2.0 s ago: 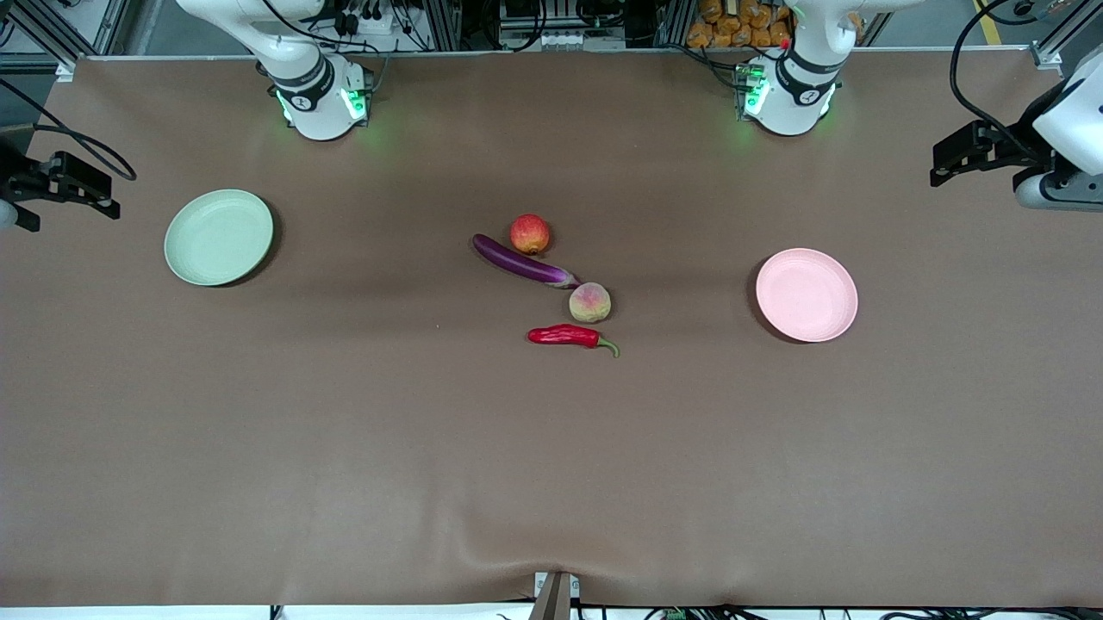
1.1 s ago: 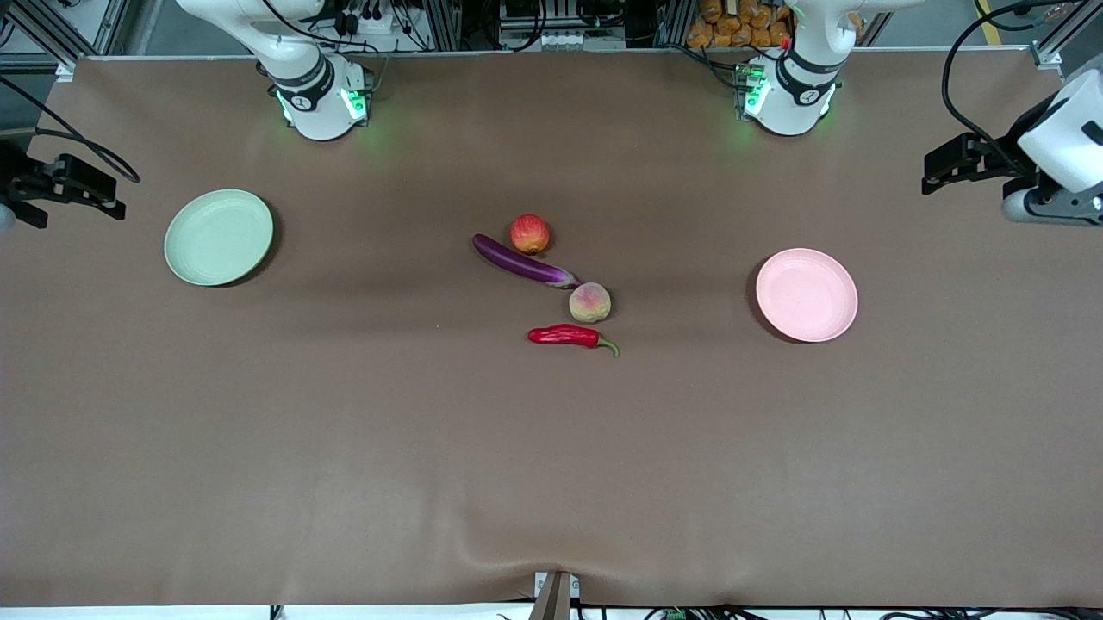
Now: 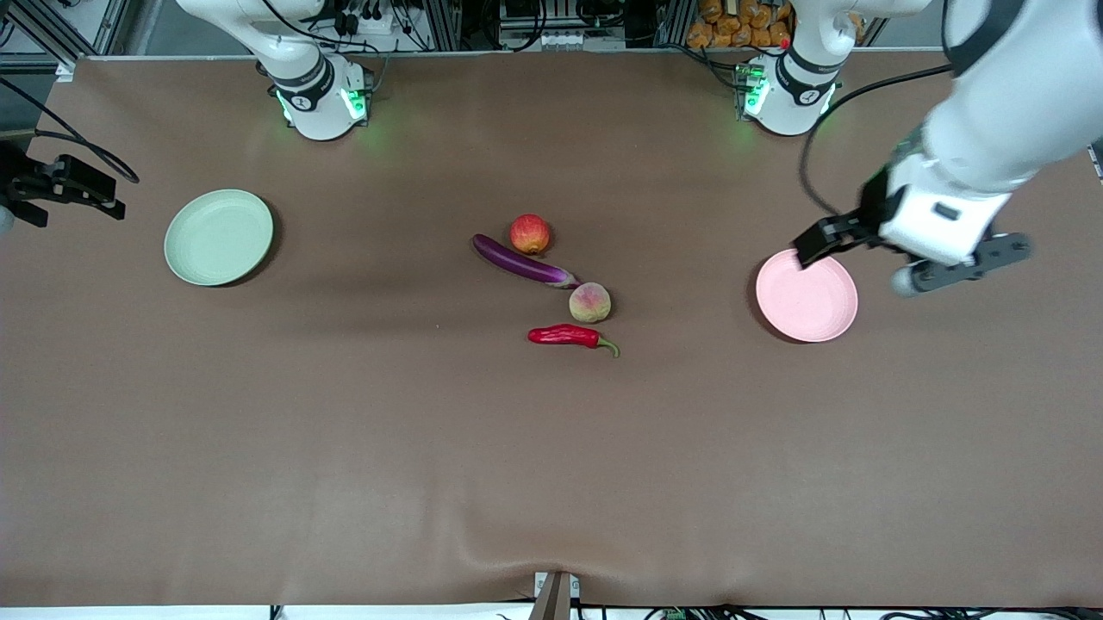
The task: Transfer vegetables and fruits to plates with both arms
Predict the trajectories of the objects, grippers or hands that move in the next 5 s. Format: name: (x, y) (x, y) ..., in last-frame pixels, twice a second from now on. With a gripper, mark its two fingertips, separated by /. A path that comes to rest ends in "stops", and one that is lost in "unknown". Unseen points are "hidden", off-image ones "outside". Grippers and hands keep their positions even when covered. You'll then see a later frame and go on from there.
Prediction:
red chili pepper: (570, 338) (570, 338) (570, 338) (570, 338) (570, 338) (570, 338) (570, 338) (570, 346) (575, 354) (648, 380) (748, 399)
robot's left gripper: (798, 264)/(860, 244) (649, 319)/(693, 283) (546, 320)/(579, 281) (544, 330)/(564, 288) (560, 347)/(571, 305) (554, 353)/(561, 311) (557, 359)/(562, 318) (556, 357)/(559, 329) (558, 357)/(559, 341) (629, 389)/(625, 369) (733, 418)/(731, 397)
robot's right gripper: (49, 220)/(121, 213) (49, 220)/(121, 213) (53, 220)/(123, 213) (53, 220)/(124, 213) (54, 220)/(124, 213) (54, 220)/(125, 213) (55, 219)/(125, 212) (61, 222)/(130, 215) (62, 222)/(131, 215) (62, 222)/(130, 215) (70, 229)/(138, 223)

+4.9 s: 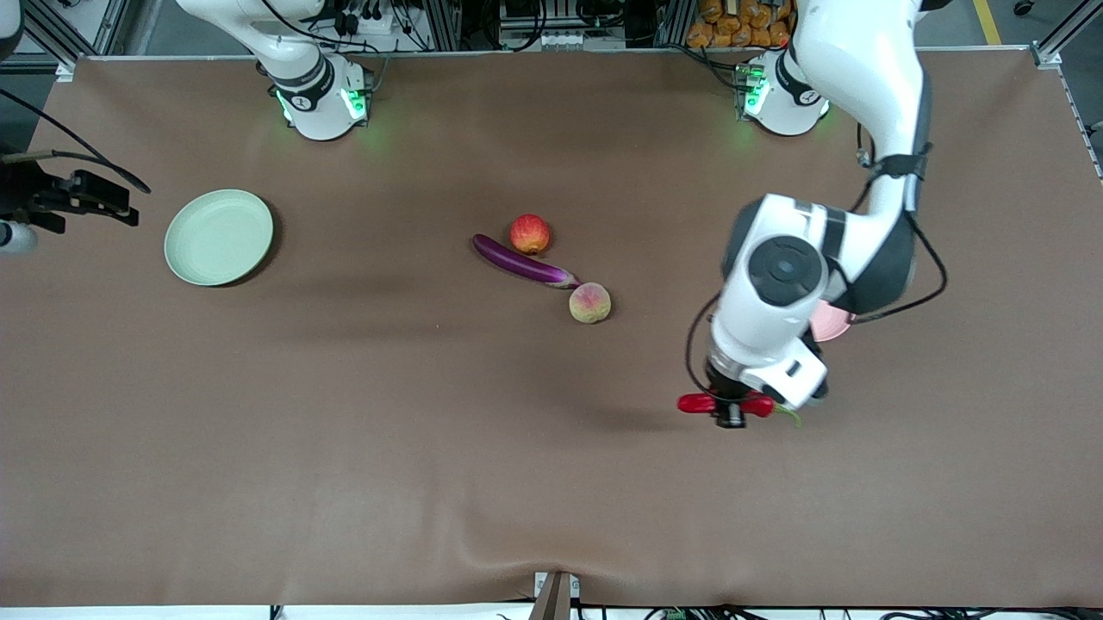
red chili pepper: (736, 405) (785, 383) (816, 351) (813, 311) (814, 292) (818, 283) stops
yellow-pink peach: (589, 303) (589, 303) (589, 303) (589, 303) (589, 303) (589, 303) (589, 303) (589, 303) (589, 306) (545, 305) (445, 296)
robot's left gripper: (714, 414)/(710, 393) (780, 408)/(783, 387) (788, 356)/(795, 339) (794, 312)/(802, 295) (806, 297)/(812, 281) (807, 287)/(814, 270) (799, 305)/(819, 265) (815, 307)/(854, 275) (827, 303)/(876, 284) (830, 311)/(882, 299) (814, 315)/(869, 304)
robot's right gripper: (66, 226)/(134, 219) (74, 232)/(140, 225) (91, 247)/(156, 240) (165, 265)/(223, 257) (301, 260)/(351, 267) (494, 264)/(536, 291) (568, 267)/(601, 296) (571, 278)/(603, 305) (579, 287)/(609, 311) (580, 294)/(605, 312) (510, 295)/(535, 322)

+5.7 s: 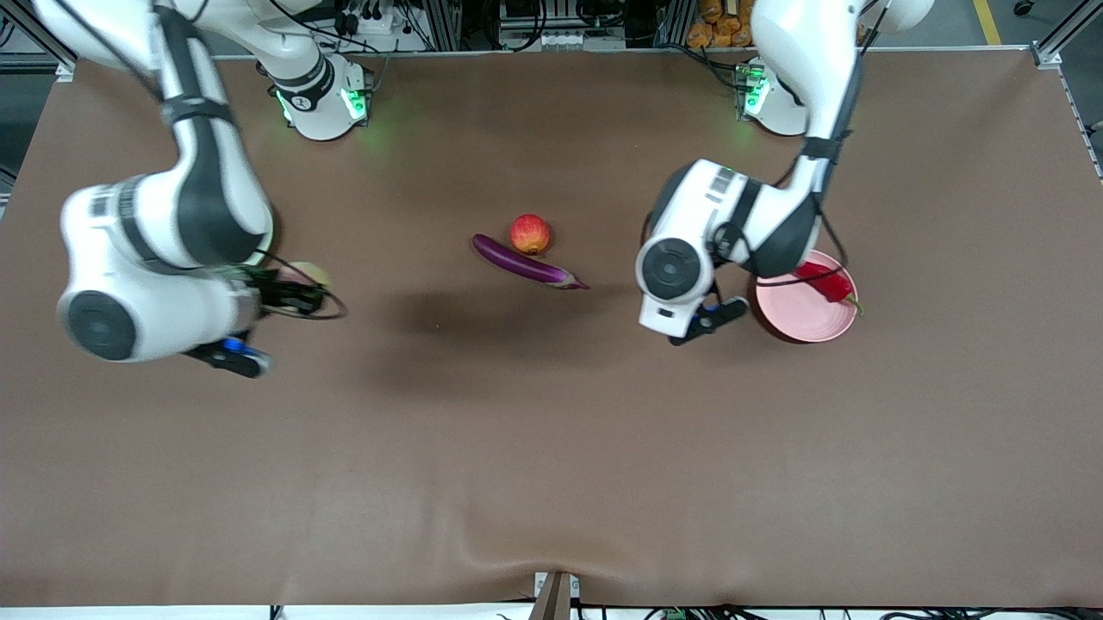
yellow-pink peach: (303, 284) (236, 259) (235, 247) (233, 230) (191, 226) (200, 229) (200, 227) (200, 227) hidden hidden (200, 227)
purple eggplant: (526, 263) (526, 263) (526, 263) (526, 263) (526, 263) (526, 264) (525, 270) (541, 290) (631, 312) (722, 334) (808, 318)
robot's left gripper: (663, 287)/(708, 264) (562, 282)/(597, 253) (520, 282)/(542, 243) (534, 279)/(550, 240) (536, 287)/(551, 248) (538, 294)/(553, 257) (546, 289)/(553, 273) (540, 315)/(546, 301) (616, 331)/(618, 314) (751, 358)/(755, 340) (857, 346)/(866, 330)
robot's right gripper: (279, 275)/(318, 288) (213, 249)/(250, 257) (214, 239)/(250, 244) (217, 221)/(248, 224) (164, 220)/(191, 218) (180, 223)/(206, 222) (163, 227)/(198, 225) (121, 226)/(163, 222) (188, 233)/(237, 239) (280, 224)/(324, 243) (457, 222)/(494, 252)

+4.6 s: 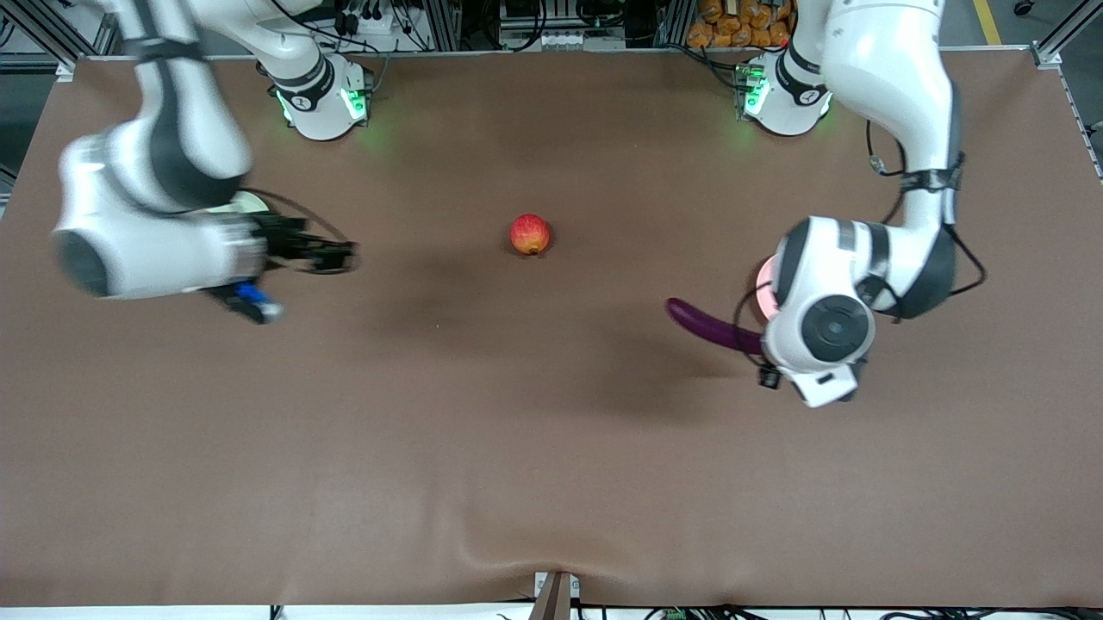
purple eggplant: (736, 338) (822, 315) (820, 298) (812, 297) (807, 298) stops
red pomegranate: (529, 234) (529, 234) (529, 234) (529, 234) (529, 234) (529, 234) (529, 241) (516, 254) (486, 264) (476, 270) (475, 273)
robot's left gripper: (767, 357)/(772, 340) (864, 344)/(873, 328) (837, 324)/(847, 309) (845, 321)/(852, 306) (839, 317)/(845, 302) (829, 313)/(835, 298) (822, 326)/(839, 287) stops
robot's right gripper: (308, 224)/(351, 246) (477, 224)/(512, 255) (518, 221)/(551, 249) (525, 210)/(563, 231) (517, 209)/(558, 222) (516, 207)/(557, 218) (519, 221)/(550, 229) (521, 226)/(526, 227) (487, 233)/(500, 238) (469, 235)/(509, 248) (458, 246)/(499, 260)

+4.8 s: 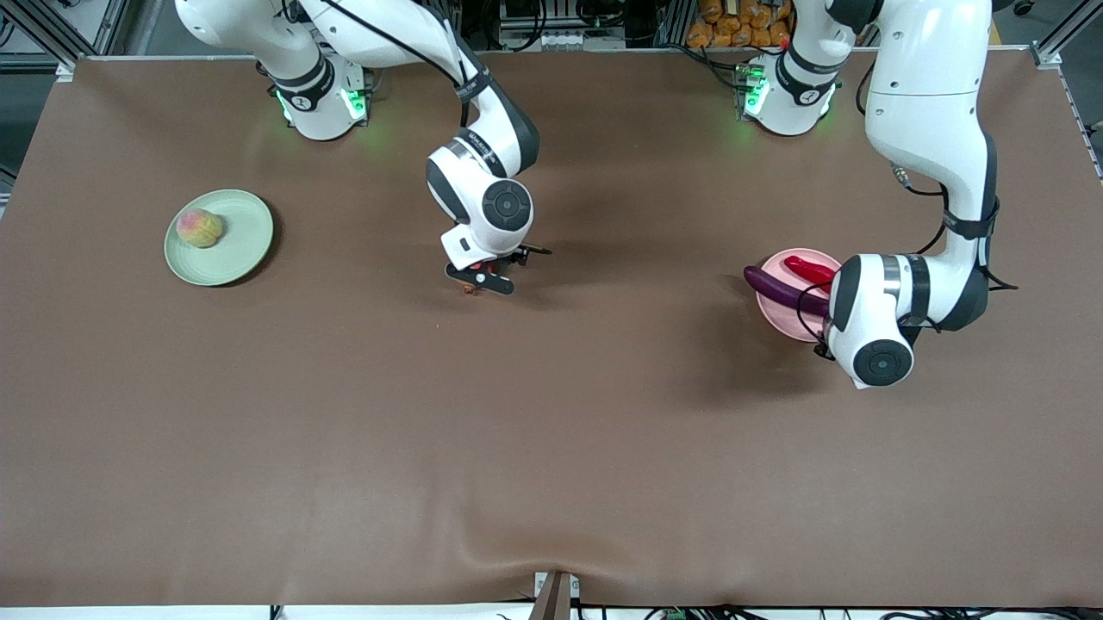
red pomegranate: (476, 272) (475, 274) (437, 279) (317, 274) (234, 276) (209, 260) (222, 250) (235, 241) stops
robot's left gripper: (824, 332)/(842, 290) (825, 334)/(843, 292) (825, 334)/(843, 293) (829, 339)/(848, 297) (839, 332)/(867, 293) (858, 322)/(897, 287) (908, 297)/(956, 267) (921, 294)/(981, 268) (933, 250)/(999, 229) (929, 233)/(1004, 225) (937, 198)/(1016, 195)
robot's right gripper: (466, 245)/(507, 259) (450, 255)/(491, 269) (437, 256)/(474, 269) (293, 261)/(339, 269) (209, 272)/(253, 270) (190, 255)/(228, 252) (202, 238)/(238, 236) (205, 239)/(245, 238) (167, 296)/(215, 286) (147, 332)/(210, 303) (157, 314)/(223, 295)

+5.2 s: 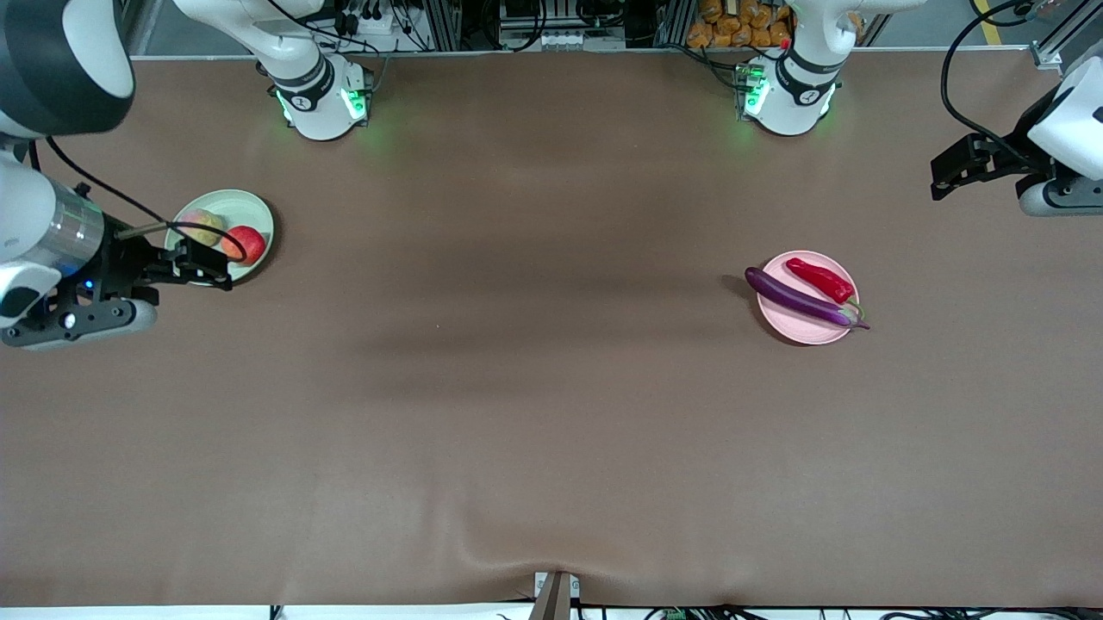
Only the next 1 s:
robot's right gripper: (159, 299)/(227, 285) (145, 247)/(213, 236) (119, 220)/(189, 211)

